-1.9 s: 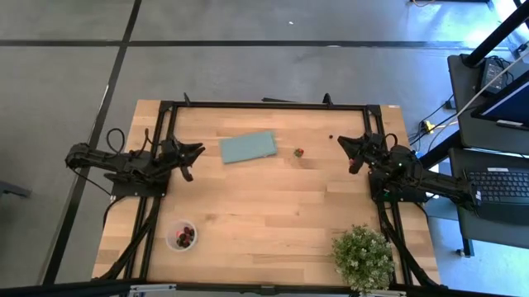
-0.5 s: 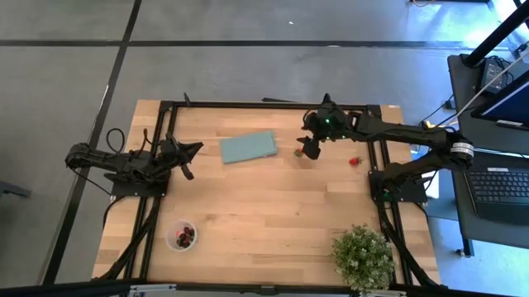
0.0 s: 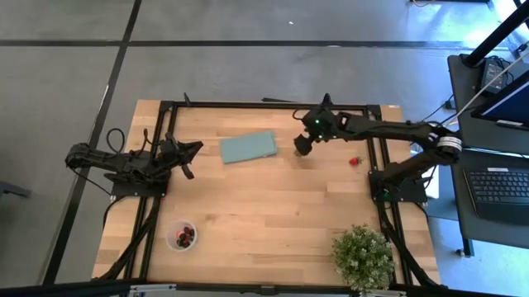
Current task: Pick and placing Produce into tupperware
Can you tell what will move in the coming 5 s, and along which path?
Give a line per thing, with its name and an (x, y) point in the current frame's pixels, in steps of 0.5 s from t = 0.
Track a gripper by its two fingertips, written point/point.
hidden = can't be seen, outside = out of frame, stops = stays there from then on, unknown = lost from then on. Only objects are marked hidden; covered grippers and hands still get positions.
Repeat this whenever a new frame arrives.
red strawberry: (298, 153) hidden (298, 153) (298, 153) (298, 153) (298, 155) (283, 153) (259, 156) (234, 158) (235, 171) (236, 183)
robot's right gripper: (294, 141)/(303, 131) (292, 154)/(302, 145) (294, 159)/(300, 146) (297, 161)/(300, 147) (297, 162)/(299, 151) (298, 160)/(299, 153) (281, 156)/(282, 150) (245, 143)/(244, 135) (233, 164)/(232, 157) (236, 183)/(235, 176) (237, 188)/(235, 181)

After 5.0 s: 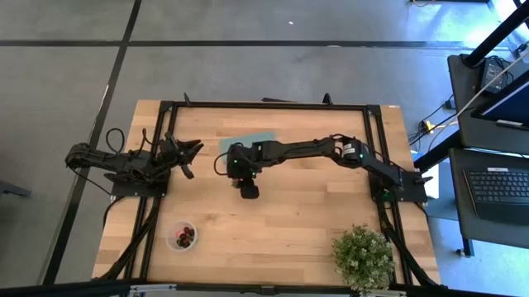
robot's left gripper: (201, 141)/(203, 144) (201, 140)/(204, 145) (201, 140)/(205, 149) (203, 145)/(205, 158) (207, 146)/(209, 160) (221, 162)/(221, 177) (233, 174)/(228, 186) (236, 180)/(230, 190) (239, 182)/(232, 191) (238, 185)/(233, 191) (237, 186)/(234, 191)
robot's right gripper: (237, 188)/(236, 181) (236, 186)/(235, 178) (236, 173)/(236, 164) (261, 147)/(260, 138) (293, 128)/(297, 119) (302, 129)/(306, 121) stops

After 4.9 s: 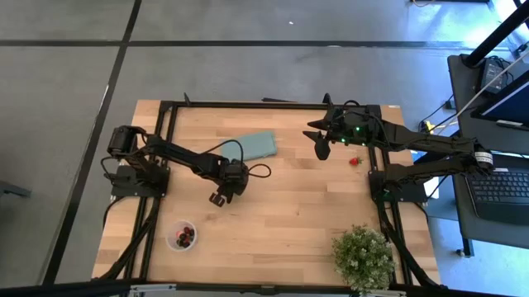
robot's left gripper: (237, 186)/(234, 191) (239, 185)/(236, 192) (244, 189)/(241, 196) (238, 189)/(236, 196) (192, 208)/(191, 214) (181, 227)/(183, 234) (178, 225)/(181, 234) (184, 225)/(185, 233) (218, 157)/(219, 167) (223, 139)/(224, 148) (219, 143)/(220, 150)
robot's right gripper: (303, 132)/(307, 125) (303, 132)/(307, 125) (303, 132)/(307, 125) (303, 132)/(307, 124) (303, 132)/(307, 124) (301, 128)/(305, 120) (301, 128)/(305, 120) (301, 128)/(305, 120) (308, 131)/(312, 125) (330, 144)/(336, 138) (346, 149)/(354, 144)

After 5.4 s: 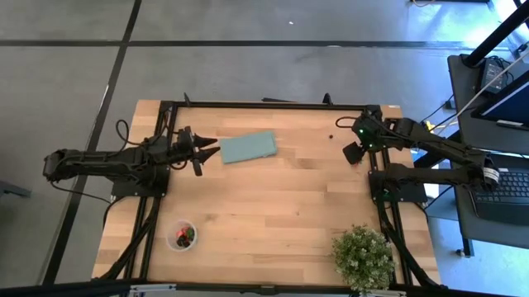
red strawberry: (355, 161) hidden hidden hidden hidden hidden hidden (343, 155) (323, 139) (281, 136) (255, 152)
robot's left gripper: (218, 140)/(220, 147) (218, 141)/(220, 147) (218, 141)/(220, 147) (218, 141)/(220, 147) (218, 141)/(220, 147) (218, 141)/(220, 147) (218, 141)/(220, 147) (218, 141)/(220, 147) (218, 141)/(220, 147) (217, 139)/(219, 145) (203, 122)/(204, 129)
robot's right gripper: (351, 151)/(361, 145) (353, 155)/(366, 148) (345, 166)/(357, 159) (347, 165)/(360, 159) (345, 166)/(358, 161) (346, 165)/(355, 161) (349, 164)/(352, 163) (348, 164)/(349, 164) (325, 146)/(325, 146) (285, 139)/(285, 139) (239, 163)/(239, 163)

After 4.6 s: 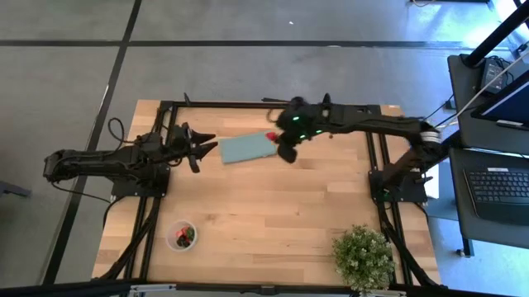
red strawberry: (272, 137) (250, 156) (229, 176) (222, 141) (217, 125) (213, 127) stops
robot's left gripper: (216, 136)/(218, 142) (201, 121)/(202, 128) (202, 122)/(204, 130) (201, 120)/(203, 129) (209, 124)/(210, 138) (208, 122)/(212, 136) (207, 121)/(210, 136) (216, 123)/(218, 137) stops
robot's right gripper: (275, 143)/(275, 143) (233, 167)/(233, 167) (233, 179)/(233, 179) (226, 147)/(226, 147) (219, 130)/(219, 130) (215, 129)/(215, 129) (213, 133)/(213, 133) (213, 135)/(213, 135) stops

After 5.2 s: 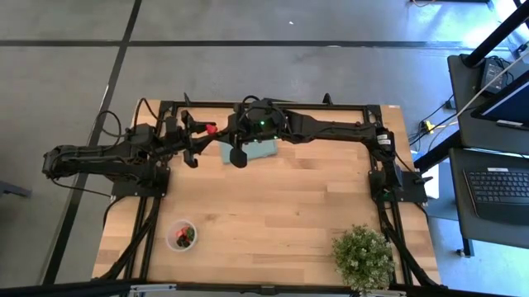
red strawberry: (212, 130) (212, 130) (212, 130) (211, 132) (210, 139) (192, 180) (177, 217) (179, 231) hidden hidden hidden
robot's left gripper: (216, 123)/(217, 133) (215, 125)/(216, 133) (216, 126)/(216, 133) (215, 126)/(216, 133) (214, 134)/(214, 142) (203, 183)/(199, 186) (180, 215)/(181, 217) (179, 230)/(181, 234) (182, 226)/(185, 232) (185, 226)/(189, 233) (184, 230)/(188, 236)
robot's right gripper: (212, 138)/(212, 138) (213, 138)/(213, 138) (213, 139)/(213, 139) (213, 141)/(213, 138) (236, 155)/(237, 145) (269, 156)/(272, 146) (261, 148)/(264, 138) (259, 141)/(263, 131) stops

